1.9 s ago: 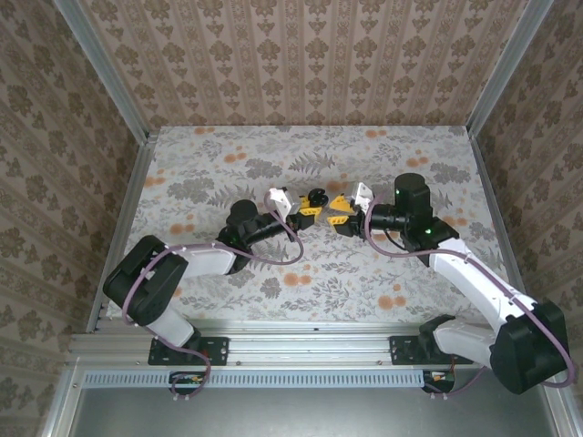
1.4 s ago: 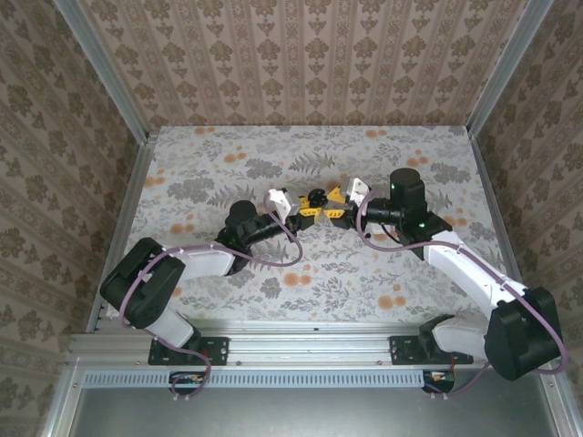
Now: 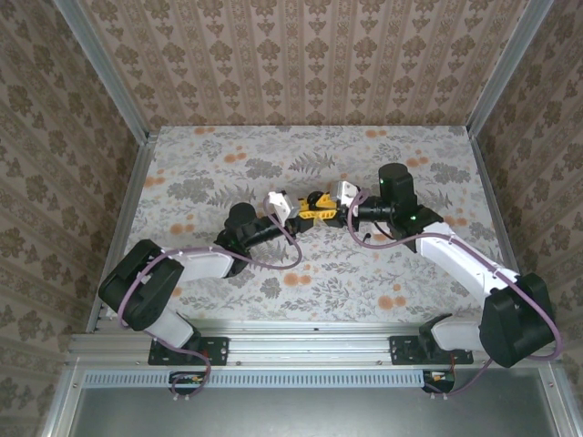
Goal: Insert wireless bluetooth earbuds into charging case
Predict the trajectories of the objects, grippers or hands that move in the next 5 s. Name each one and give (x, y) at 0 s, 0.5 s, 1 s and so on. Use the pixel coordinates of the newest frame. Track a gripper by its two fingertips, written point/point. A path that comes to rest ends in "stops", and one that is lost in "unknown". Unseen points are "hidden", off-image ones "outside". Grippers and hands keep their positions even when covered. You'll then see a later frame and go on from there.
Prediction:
black round charging case: (315, 199) (310, 209) (307, 215) (307, 223) (306, 224) (305, 222) (303, 222) (302, 222) (309, 228) (316, 227) (321, 226)
robot's left gripper: (318, 206)/(321, 211) (310, 215)/(313, 219) (308, 220)/(310, 224) (307, 228)/(309, 232) (305, 229)/(308, 233) (304, 228)/(307, 232) (301, 224)/(303, 228) (302, 227)/(305, 230) (310, 235)/(312, 238) (316, 231)/(319, 234) (322, 231)/(324, 235)
robot's right gripper: (316, 214)/(317, 205) (330, 221)/(333, 214) (357, 218)/(365, 217) (364, 229)/(374, 232) (363, 233)/(373, 236) (363, 234)/(372, 237) (366, 236)/(372, 238) (367, 237)/(372, 239) (362, 230)/(367, 232) (351, 218)/(355, 219) (345, 211)/(349, 212)

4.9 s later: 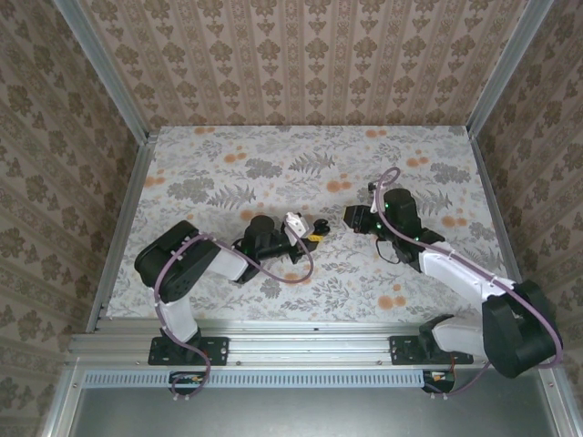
robot's right gripper: (344, 211)/(349, 212) (338, 215)/(343, 214) (334, 218)/(339, 218) stops

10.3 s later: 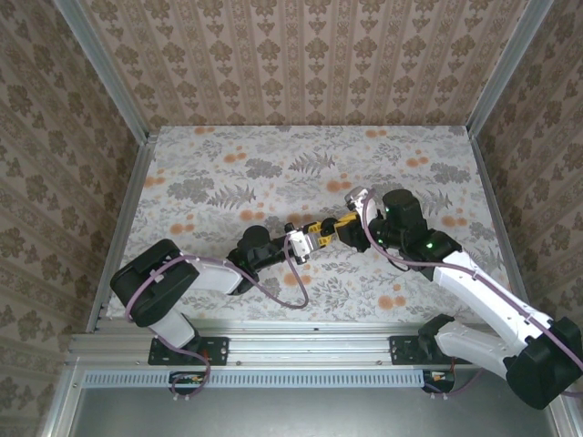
black round charging case: (329, 227) (329, 226) (328, 224) (327, 223) (326, 226) (326, 234) (325, 236) (325, 239) (326, 237) (335, 227) (342, 226)
black wireless earbud: (332, 227) hidden hidden hidden (329, 226) (328, 235) (327, 237) hidden hidden hidden hidden
robot's left gripper: (329, 229)/(331, 234) (329, 229)/(331, 234) (329, 228)/(331, 233) (328, 227)/(330, 232) (327, 228)/(328, 233) (327, 240)/(328, 245) (326, 243)/(327, 248) (326, 242)/(326, 247) (325, 242)/(325, 247) (334, 228)/(337, 230) (345, 232)/(348, 232)
robot's right gripper: (334, 227)/(339, 223) (332, 229)/(337, 224) (329, 230)/(336, 223) (329, 224)/(337, 218) (337, 213)/(345, 206) (339, 237)/(347, 214) (332, 254)/(335, 228) (328, 259)/(327, 237) (334, 250)/(335, 228) (358, 226)/(372, 220) (385, 218)/(404, 218)

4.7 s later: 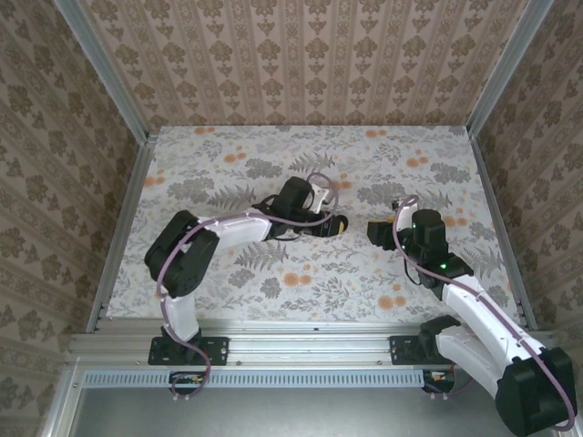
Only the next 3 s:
robot's left gripper: (340, 228)/(343, 229) (345, 236)/(348, 235) (336, 236)/(346, 233) (301, 225)/(318, 223) (201, 210)/(235, 210) (165, 223)/(198, 217) (164, 209)/(196, 204)
robot's right gripper: (370, 222)/(387, 219) (387, 216)/(407, 216) (389, 214)/(409, 214) (389, 217)/(411, 216) (388, 212)/(420, 211) (385, 202)/(417, 199) (388, 202)/(419, 200)

